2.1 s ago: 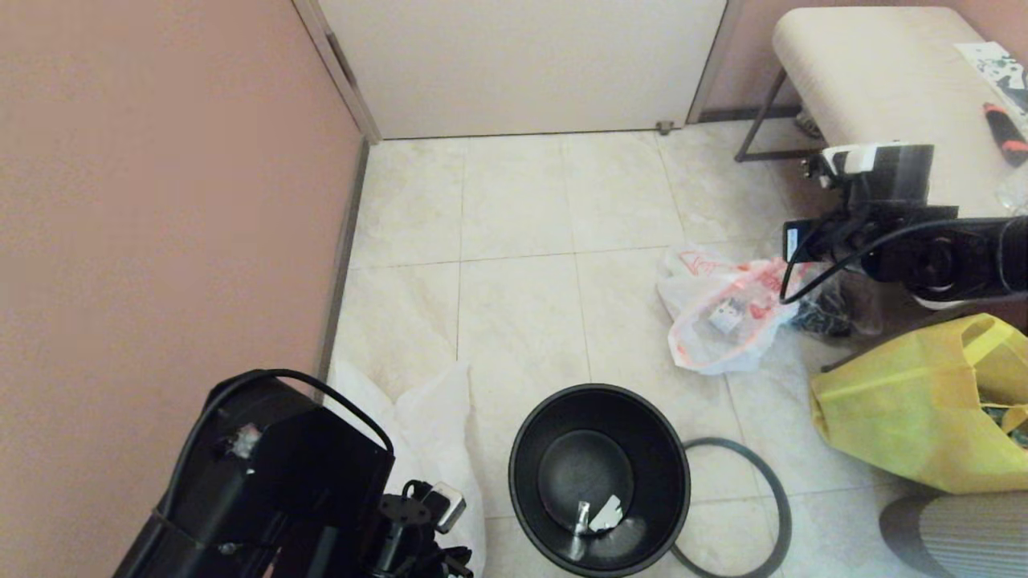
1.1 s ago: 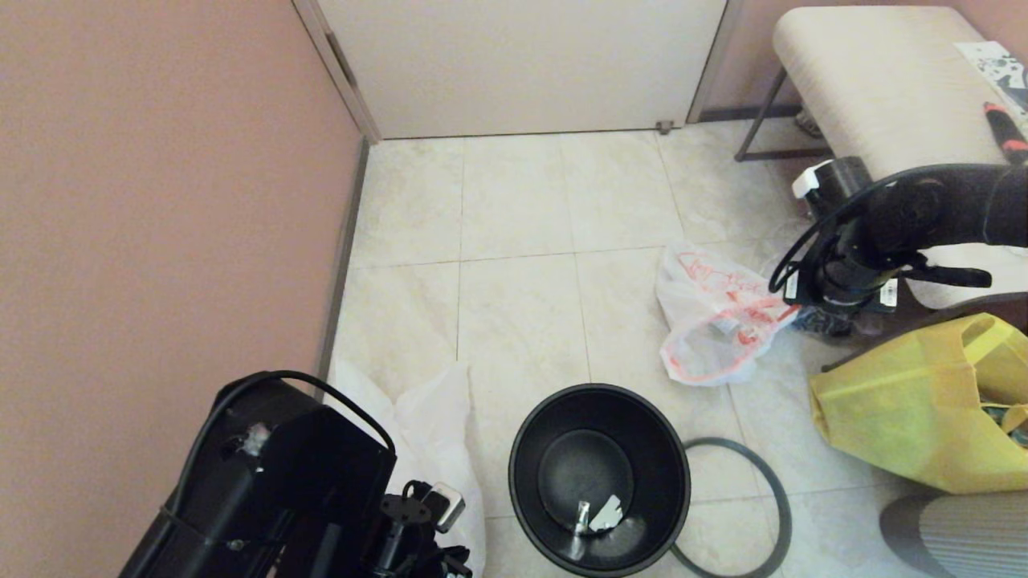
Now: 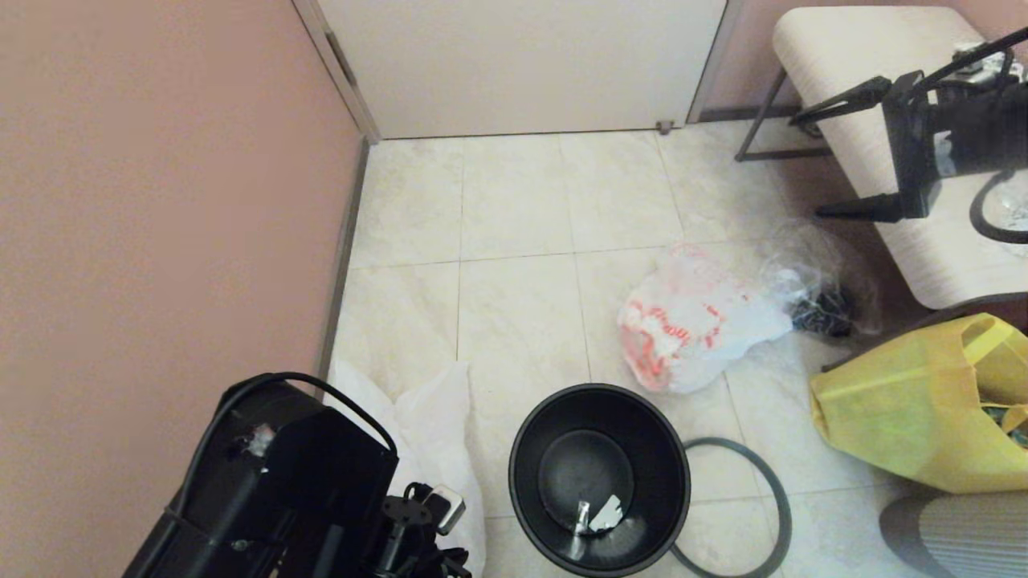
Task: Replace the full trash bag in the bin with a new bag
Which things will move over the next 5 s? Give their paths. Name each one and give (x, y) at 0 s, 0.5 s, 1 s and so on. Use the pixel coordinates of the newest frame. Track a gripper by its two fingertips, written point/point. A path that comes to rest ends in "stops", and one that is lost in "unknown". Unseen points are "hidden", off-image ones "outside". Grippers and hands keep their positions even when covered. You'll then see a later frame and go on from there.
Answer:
used white trash bag with red print: (694, 320) (679, 324) (667, 328) stops
robot's right gripper: (795, 123)/(821, 205) (817, 196)/(819, 199) (889, 317)/(891, 318) outside outside outside outside outside outside outside outside

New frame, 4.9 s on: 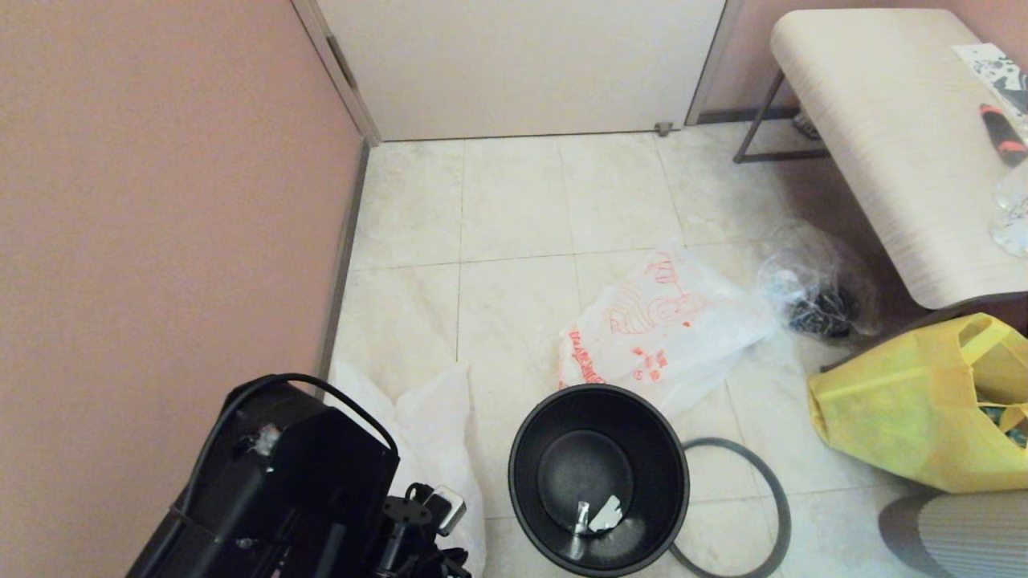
new white trash bag with red print: (402, 480) (402, 480) (402, 480) (402, 480) (402, 480) (402, 480) (404, 482) (407, 484) (407, 475) (412, 460) (440, 458)
robot's left gripper: (461, 556)/(462, 557) (459, 547)/(460, 547) (444, 512)/(458, 518) (431, 493)/(470, 509) (436, 464)/(486, 474) (423, 456)/(475, 465) (430, 462)/(456, 466) (441, 462)/(442, 462) (417, 460)/(419, 460) (403, 483)/(405, 483) (421, 538)/(423, 539)

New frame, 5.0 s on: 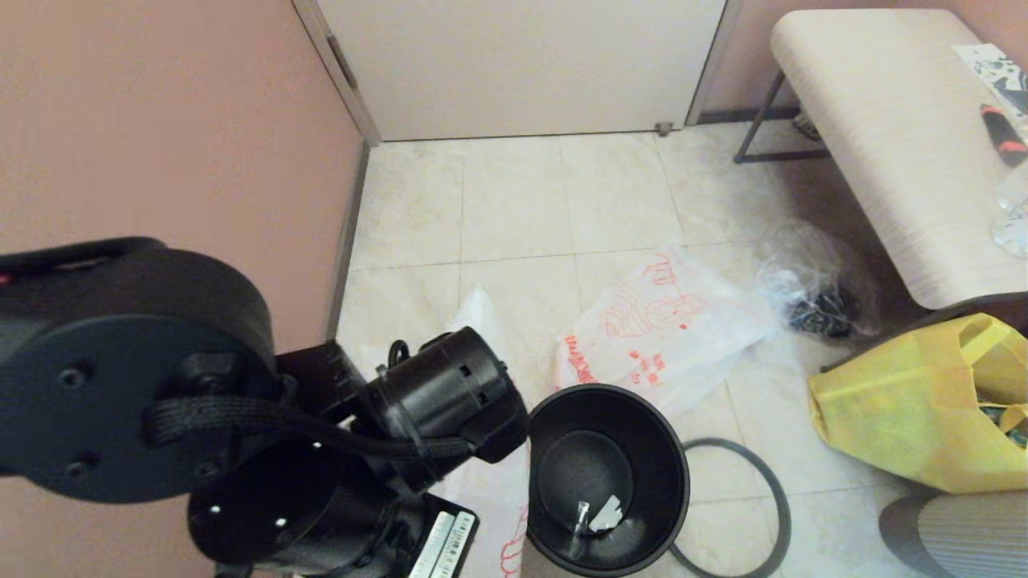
new white trash bag with red print: (440, 458) (533, 481) (561, 498) (562, 503) (564, 509) (566, 513) (569, 509) stops
robot's left gripper: (421, 538)/(423, 539) (556, 534)/(557, 535) (595, 478)/(596, 479) (592, 469)/(593, 470) (573, 473)/(603, 488) (588, 462)/(645, 494) (583, 442)/(650, 474) (566, 422)/(568, 423) (532, 380)/(533, 380) (532, 363)/(534, 363) (549, 407)/(550, 408)

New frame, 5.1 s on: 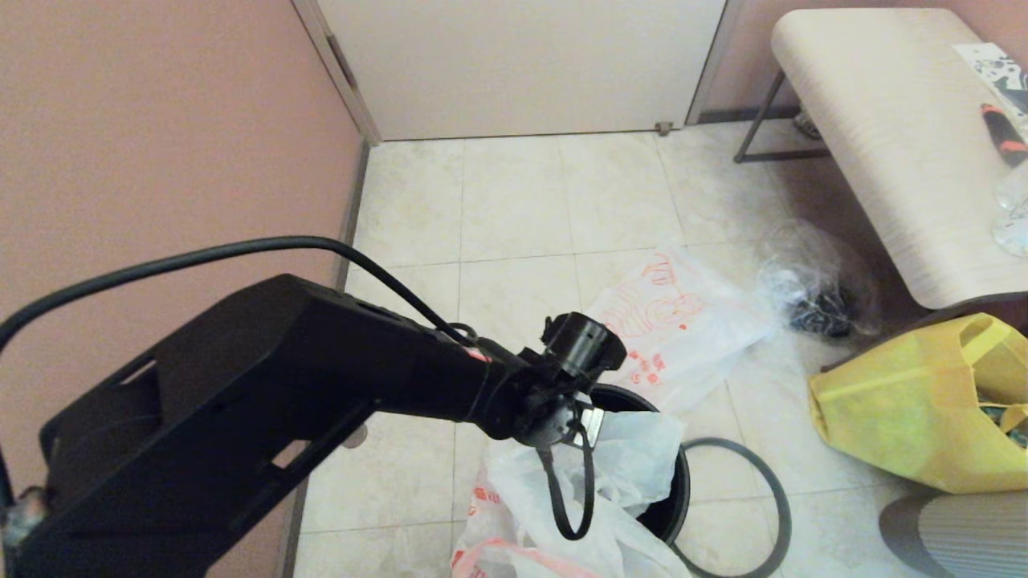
robot's left gripper: (563, 417)/(564, 417) (595, 453)/(596, 453) (589, 439)/(590, 439) (575, 444)/(576, 445) (607, 457)/(608, 457) (606, 444)/(608, 444) (566, 457)/(567, 457) (488, 512)/(524, 532) (493, 490)/(536, 544) (508, 488)/(545, 561) (522, 500)/outside

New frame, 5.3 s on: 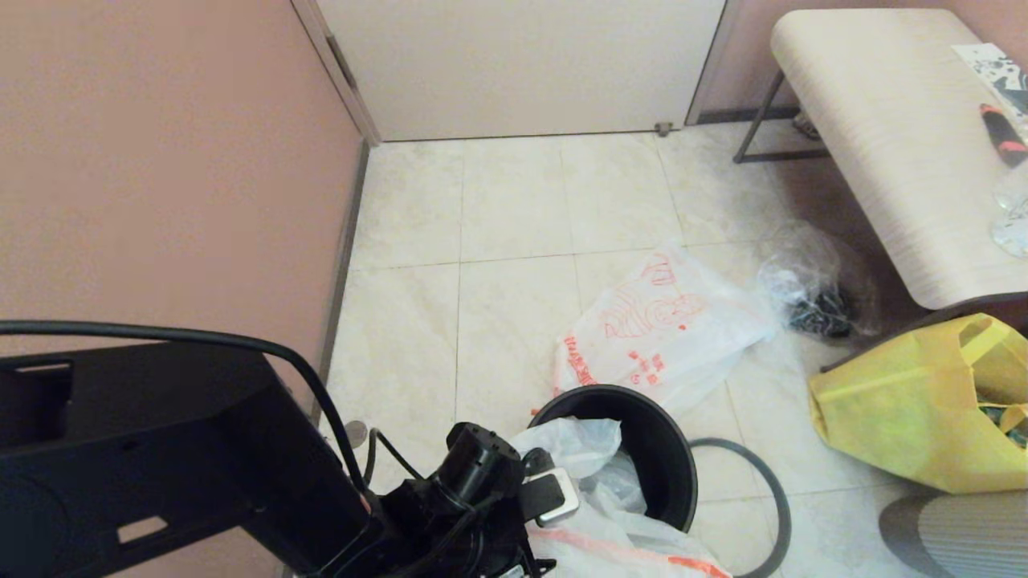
new white trash bag with red print: (577, 520) (593, 519) (607, 512) (620, 505) (630, 503) (630, 511) (630, 511) (630, 511) (630, 513) (633, 512) (639, 498)
robot's left gripper: (531, 510)/(549, 561) (552, 510)/(553, 511) (612, 415)/(614, 415) (628, 369)/(629, 369) (658, 402)/(659, 402) (613, 434)/(614, 435) (578, 429)/(605, 449) (589, 434)/(629, 479) (594, 457)/(639, 515) (614, 486)/(616, 488) (617, 442)/(618, 443)

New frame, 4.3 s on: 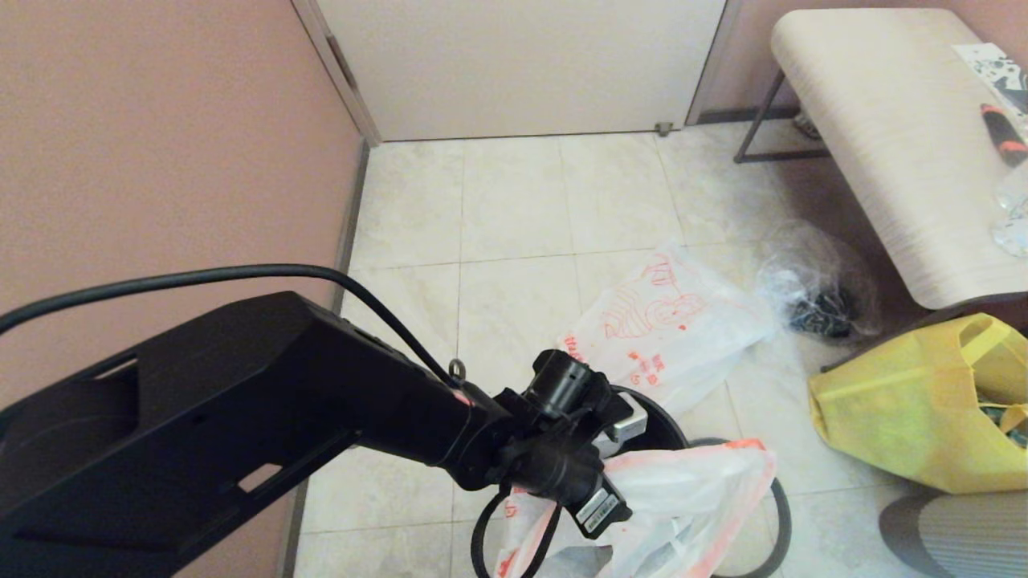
new white trash bag with red print: (631, 517) (637, 503) (641, 483) (637, 466) (634, 459) (624, 450) (607, 440) (612, 444) (617, 448) stops
robot's left gripper: (601, 477)/(626, 512) (624, 454)/(625, 455) (604, 413)/(605, 414) (595, 391)/(596, 392) (583, 383)/(584, 384) (556, 378)/(557, 379) (538, 369)/(539, 369) (497, 373)/(536, 388) (460, 495)/(535, 510) (524, 532)/(605, 550) (555, 515)/(582, 518)
robot's right gripper: outside outside outside (929, 525)/(946, 520) (751, 475)/(800, 460) (690, 441)/(736, 428) (687, 419)/(688, 419) (684, 409)/(685, 409) (681, 402)/(682, 402) stops

